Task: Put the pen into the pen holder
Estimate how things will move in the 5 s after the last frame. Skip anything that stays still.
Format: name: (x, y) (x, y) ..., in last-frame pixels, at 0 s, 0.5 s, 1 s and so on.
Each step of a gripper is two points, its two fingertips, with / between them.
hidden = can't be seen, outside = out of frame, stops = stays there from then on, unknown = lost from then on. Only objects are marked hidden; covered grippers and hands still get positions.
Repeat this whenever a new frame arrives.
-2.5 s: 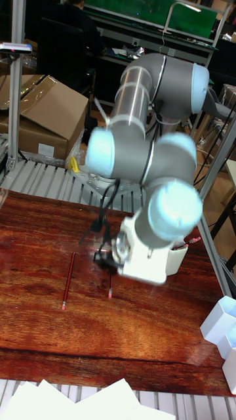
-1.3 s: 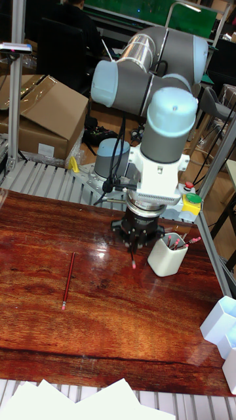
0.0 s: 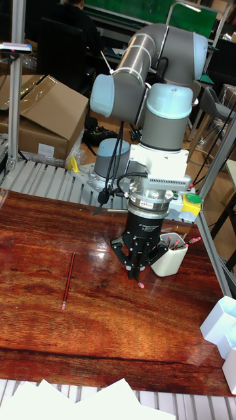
red pencil with pink eraser: (133, 278) (139, 271) (146, 265) (152, 258) (166, 238) (179, 218) (184, 206) (184, 199) (183, 192) (183, 190) (184, 204)
black two-finger gripper: (131, 279)/(136, 279) (137, 272)/(142, 273) (143, 266)/(149, 266) (150, 259)/(155, 260) (163, 238)/(169, 239) (177, 218)/(183, 218) (182, 205)/(188, 206) (182, 199)/(187, 199) (181, 192)/(187, 192) (181, 190)/(187, 190) (182, 203)/(187, 203)

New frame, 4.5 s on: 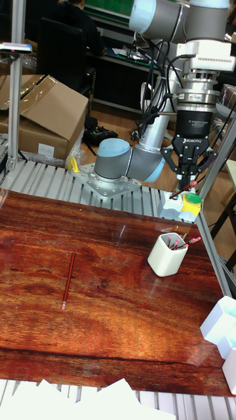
red pencil with pink eraser: (183, 190) (184, 204) (184, 217) (185, 231) (179, 233) (174, 234) (175, 235) (176, 238) (176, 242) (175, 247) (175, 250)
black two-finger gripper: (181, 190)/(187, 190) (182, 203)/(187, 203) (183, 216)/(188, 216) (183, 229)/(188, 229) (179, 230)/(184, 231) (175, 232)/(180, 233) (174, 233)/(180, 233) (173, 235)/(182, 236) (171, 235)/(182, 236) (169, 232)/(180, 233) (158, 231)/(169, 232)

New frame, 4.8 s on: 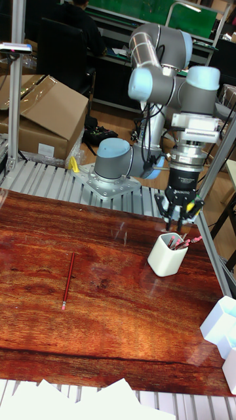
black two-finger gripper: (168, 230)/(179, 231) (144, 231)/(154, 233) (121, 233)/(129, 234) (111, 243)/(117, 244) (101, 253)/(106, 254) (89, 261)/(95, 262) (75, 265)/(83, 267) (71, 270)/(82, 272) (68, 273)/(81, 275) (63, 274)/(74, 277) (64, 275)/(74, 278)

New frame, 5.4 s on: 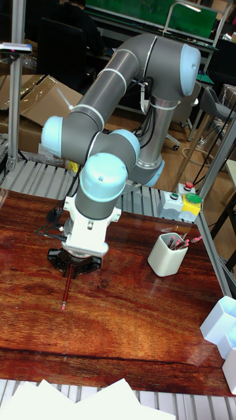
red pencil with pink eraser: (69, 281) (70, 282) (79, 270) (91, 258) (115, 243) (125, 242) (133, 244) (146, 243) (159, 241) (171, 230) (180, 213)
black two-finger gripper: (65, 276)/(74, 278) (69, 279)/(73, 279) (77, 266)/(82, 267) (88, 253)/(93, 255) (112, 238)/(117, 239) (122, 237)/(128, 238) (129, 240)/(135, 241) (142, 239)/(147, 240) (154, 238)/(159, 239) (166, 227)/(171, 228) (175, 212)/(180, 213)

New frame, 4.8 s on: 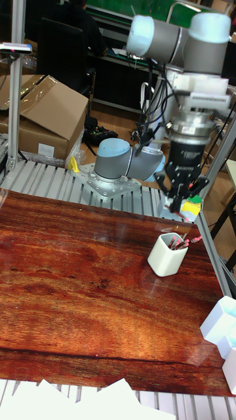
red pencil with pink eraser: (177, 214) (184, 213) (190, 210) (197, 201) (197, 199) (189, 202) (187, 208) (189, 217) (191, 225) (190, 233) (187, 240)
black two-finger gripper: (172, 212)/(178, 213) (179, 211)/(184, 212) (185, 209)/(190, 210) (190, 202)/(196, 202) (189, 201)/(195, 201) (183, 203)/(188, 203) (181, 209)/(187, 209) (183, 218)/(188, 218) (185, 227)/(190, 226) (183, 232)/(190, 231) (178, 235)/(188, 234)

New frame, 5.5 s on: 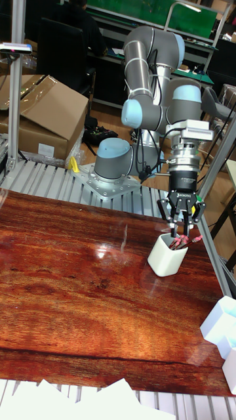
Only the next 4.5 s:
black two-finger gripper: (173, 237)/(186, 237) (169, 230)/(180, 231) (163, 224)/(173, 225) (156, 218)/(163, 219) (148, 213)/(153, 214) (144, 213)/(148, 214) (140, 214)/(144, 215) (137, 216)/(141, 217) (136, 219)/(139, 220) (134, 222)/(138, 223)

